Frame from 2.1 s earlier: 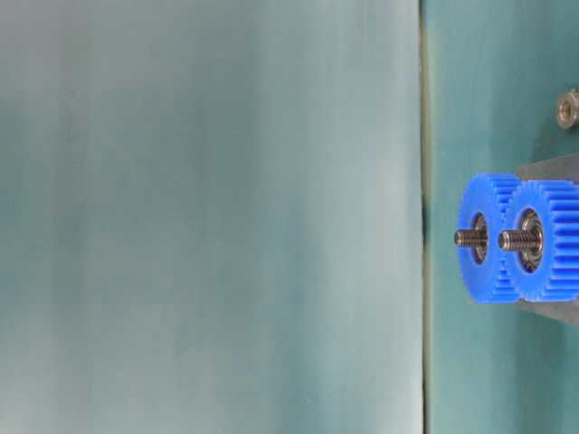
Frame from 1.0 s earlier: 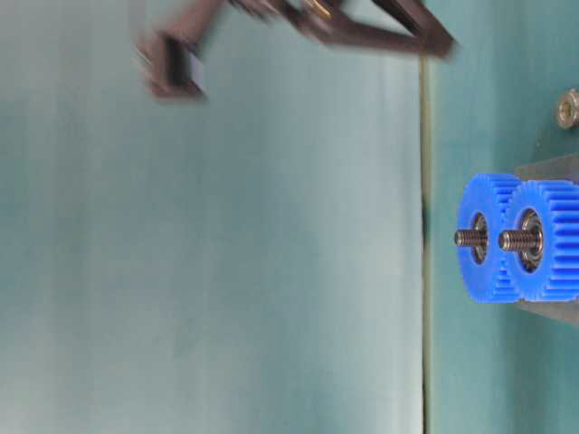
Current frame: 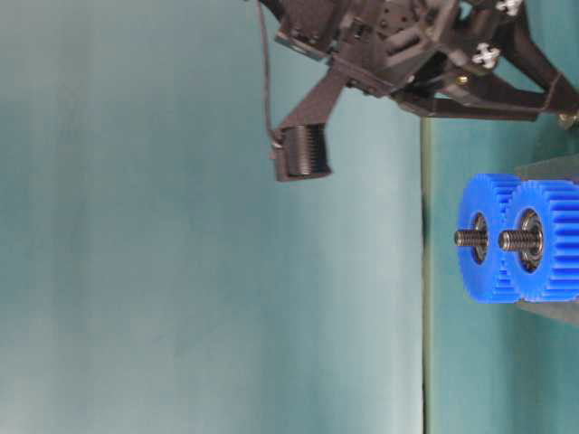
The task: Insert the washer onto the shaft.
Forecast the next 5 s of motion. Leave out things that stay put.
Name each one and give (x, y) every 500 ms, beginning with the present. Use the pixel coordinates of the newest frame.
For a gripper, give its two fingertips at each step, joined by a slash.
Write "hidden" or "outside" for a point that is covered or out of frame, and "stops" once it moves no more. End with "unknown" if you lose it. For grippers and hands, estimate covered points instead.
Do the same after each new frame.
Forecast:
metal washer: (569, 109) (569, 109) (500, 154) (430, 199) (443, 238) (456, 241) (460, 243) (461, 242) (461, 241) (464, 240) (474, 239)
black gripper: (577, 108)/(539, 115) (577, 111)/(563, 114) (508, 153)/(498, 156) (438, 196)/(432, 198) (455, 237)/(450, 237) (469, 240)/(462, 240) (471, 243)/(465, 241) stops

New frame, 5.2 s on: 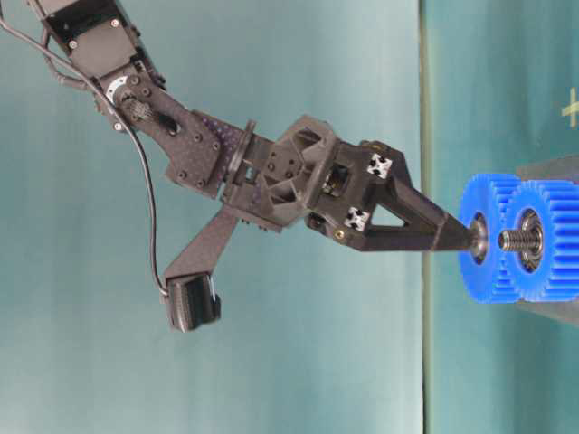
metal washer: hidden hidden hidden hidden hidden hidden (515, 132) (483, 220) (482, 247) (494, 246) (506, 244)
black gripper: (474, 242)/(465, 239) (459, 153)/(437, 157) (575, 88)/(539, 105) outside outside outside (527, 128)/(518, 130) (497, 218)/(489, 218) (496, 246)/(489, 245) (509, 245)/(501, 244) (521, 243)/(513, 242)

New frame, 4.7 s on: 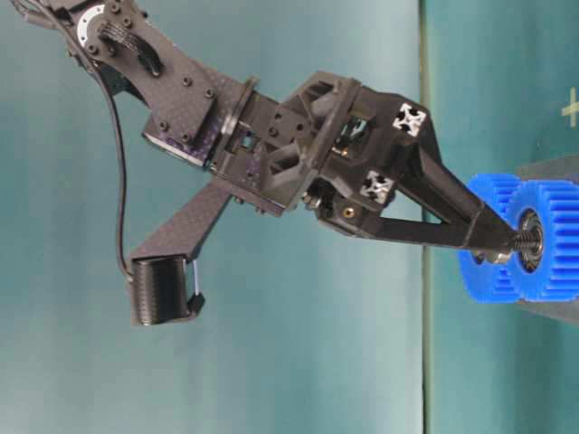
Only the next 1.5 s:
metal washer: (499, 245) (511, 243) (521, 242) (530, 241)
black gripper: (515, 244)/(508, 243) (526, 243)/(518, 242) (474, 208)/(462, 209) (402, 162)/(383, 166)

